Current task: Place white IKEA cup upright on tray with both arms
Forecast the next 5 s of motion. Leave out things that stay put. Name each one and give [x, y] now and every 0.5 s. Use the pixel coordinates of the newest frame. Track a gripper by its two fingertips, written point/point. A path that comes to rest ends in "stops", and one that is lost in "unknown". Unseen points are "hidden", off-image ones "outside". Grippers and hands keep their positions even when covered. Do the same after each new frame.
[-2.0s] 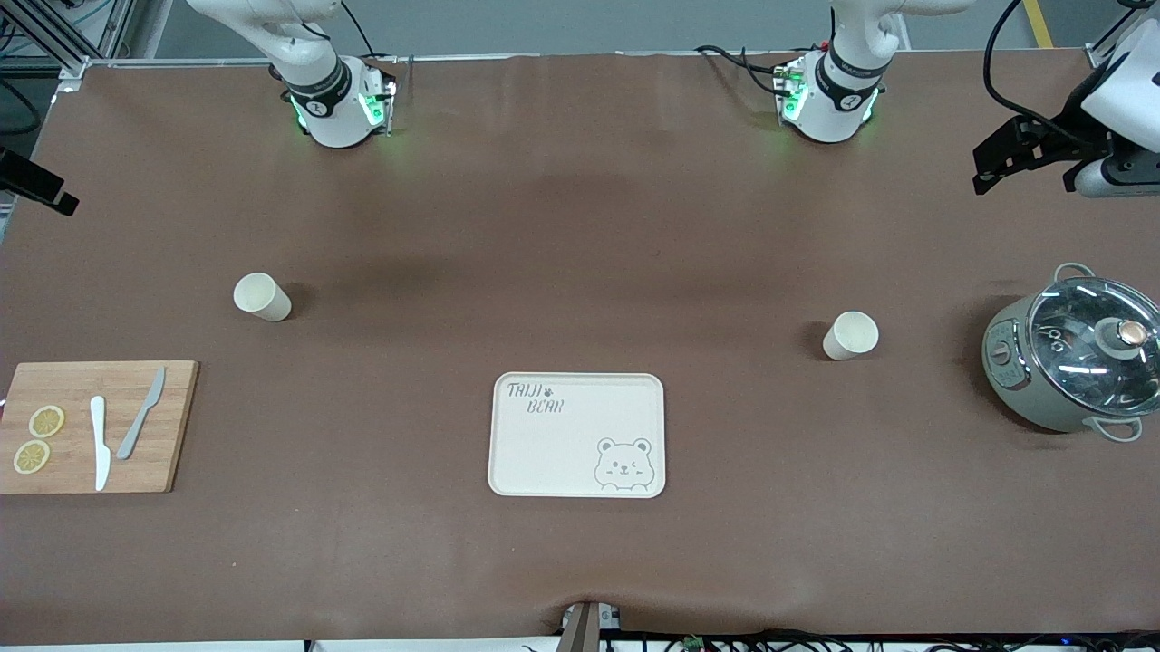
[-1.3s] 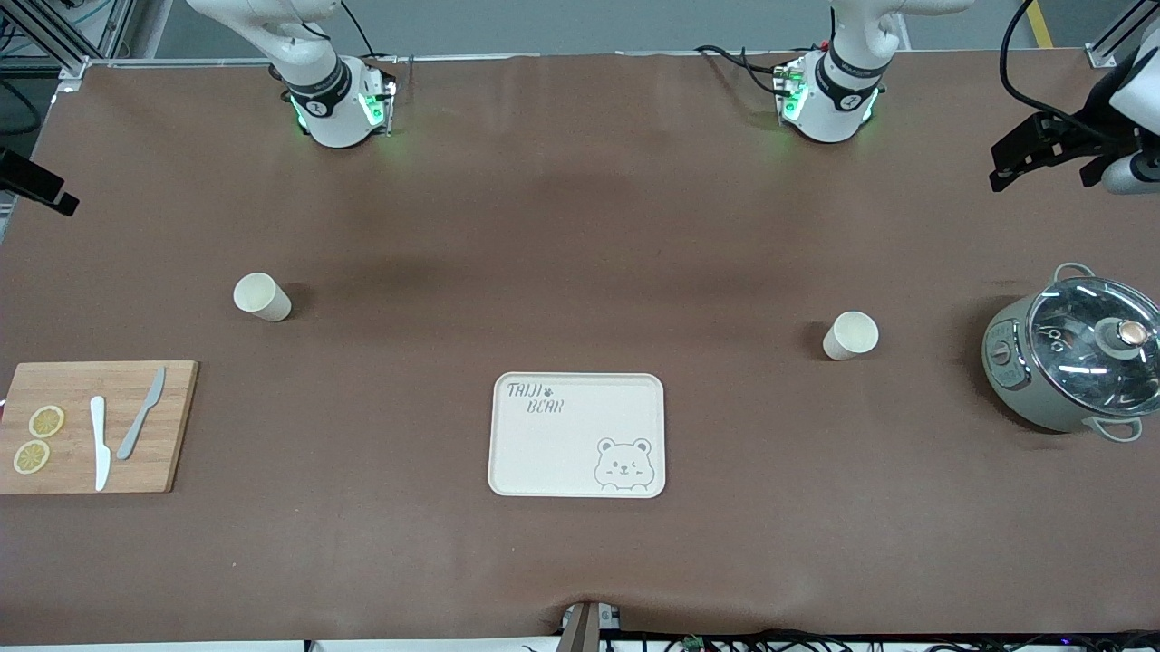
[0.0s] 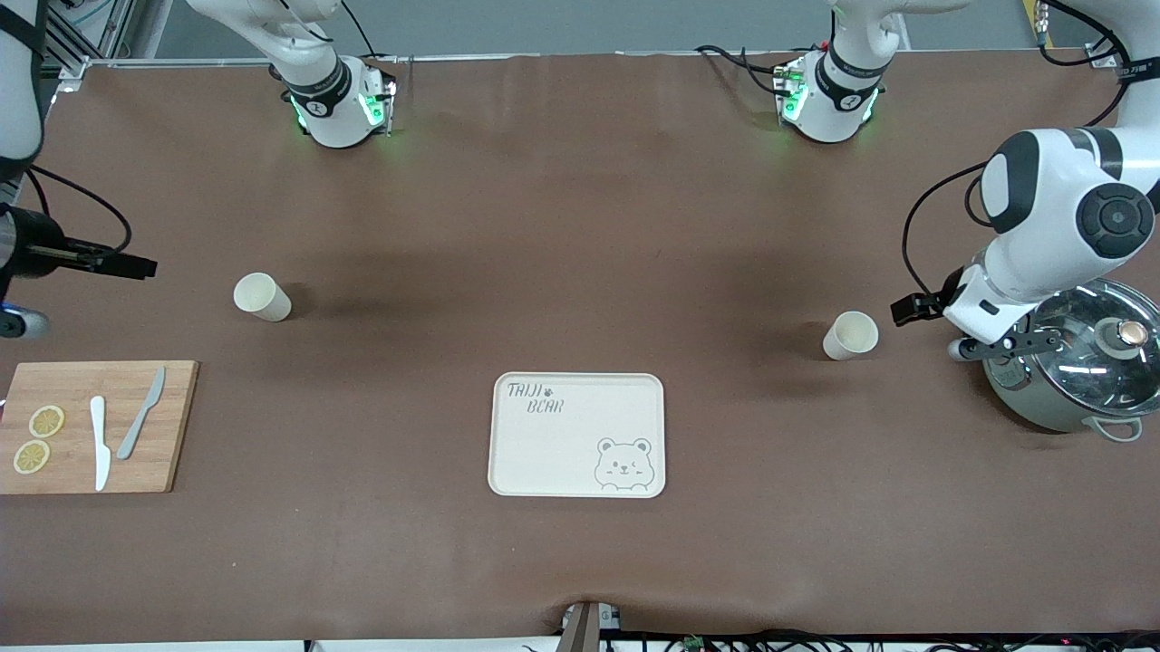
white cup: [263, 297] [263, 297] [263, 297] [263, 297] [263, 297] [262, 296] [263, 292] [257, 285] [212, 283] [177, 292] [194, 344]
white cup: [850, 335] [850, 335] [850, 335] [847, 341] [843, 347] [797, 358] [729, 373] [672, 391] [640, 405] stops
robot's left gripper: [899, 322]/[955, 316] [879, 323]/[924, 318] [865, 332]/[904, 329] [857, 335]/[876, 334] [862, 346]/[864, 346] [816, 360]/[819, 360] [742, 370]/[744, 370] [687, 390]/[689, 389] [650, 399]/[652, 398] [649, 405]/[651, 404] [640, 426]/[670, 407]
robot's right gripper: [89, 252]/[152, 268] [132, 252]/[187, 268] [168, 261]/[216, 275] [176, 269]/[221, 281] [191, 270]/[233, 282] [217, 277]/[244, 286] [239, 282]/[242, 283] [242, 275]/[243, 275] [186, 274]/[188, 275] [144, 279]/[146, 279] [166, 334]/[168, 335]

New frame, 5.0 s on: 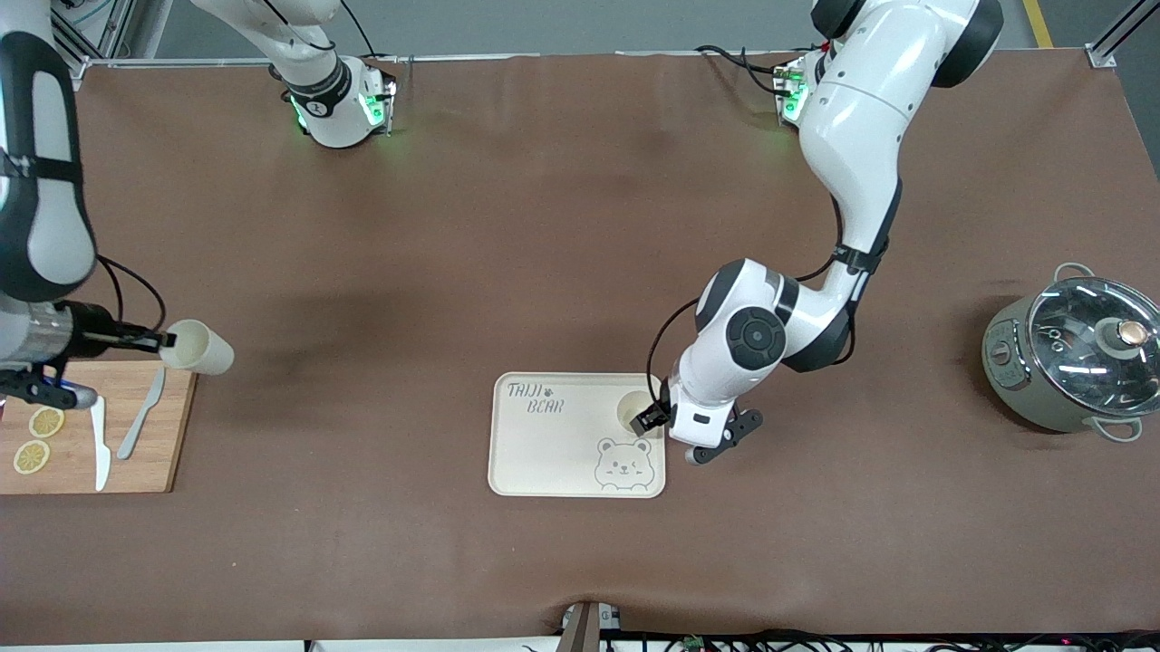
white cup: [196, 348] [320, 382] [449, 401] [510, 397] stops
robot's left gripper: [640, 428]/[671, 408] [703, 449]/[748, 417] [811, 436]/[857, 398] [928, 398]/[971, 352] [1004, 335]/[1057, 295] [1039, 249]/[1116, 229] [1021, 216]/[1102, 206] [996, 211]/[1076, 205] stops
robot's right gripper: [170, 338]/[171, 339] [295, 374]/[296, 375] [443, 392]/[444, 393] [498, 381]/[499, 382] [501, 381]/[502, 383] [502, 379]/[507, 384] [498, 365]/[529, 393] [422, 353]/[462, 392] [292, 329]/[344, 363] [165, 282]/[230, 292] [37, 220]/[107, 222]

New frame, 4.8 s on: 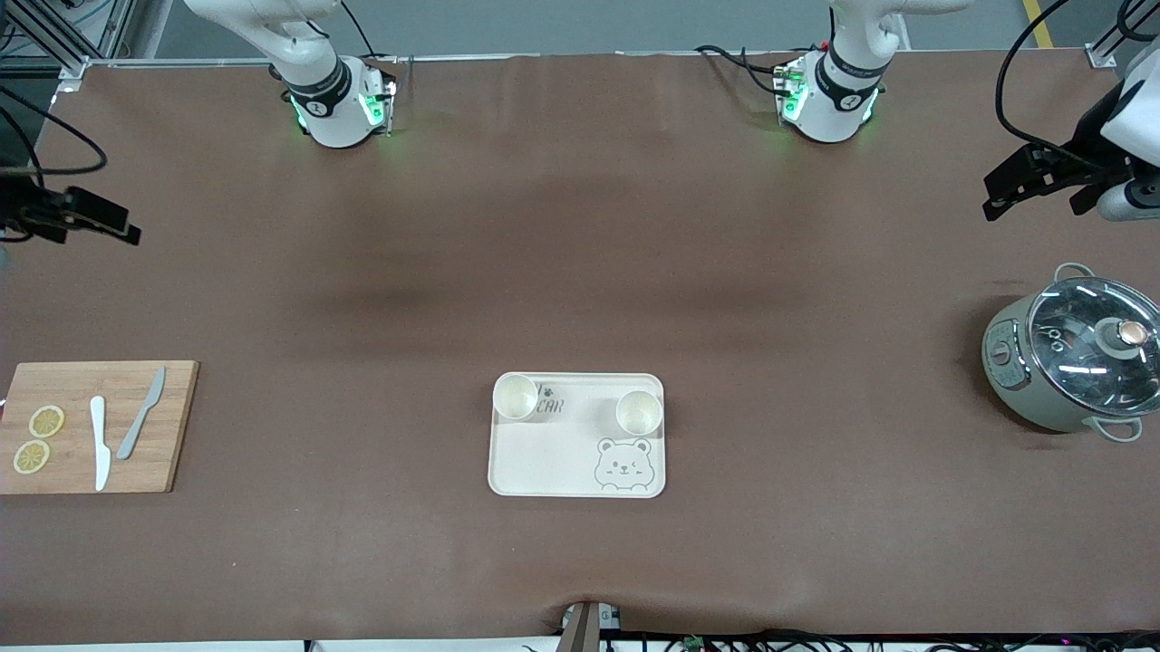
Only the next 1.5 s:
robot's left gripper: [990, 215]/[1069, 209] [985, 191]/[1066, 187] [997, 180]/[1079, 174] [1004, 188]/[1085, 181]
robot's right gripper: [72, 239]/[140, 241] outside/[68, 206] [24, 201]/[96, 212] [24, 200]/[96, 213]

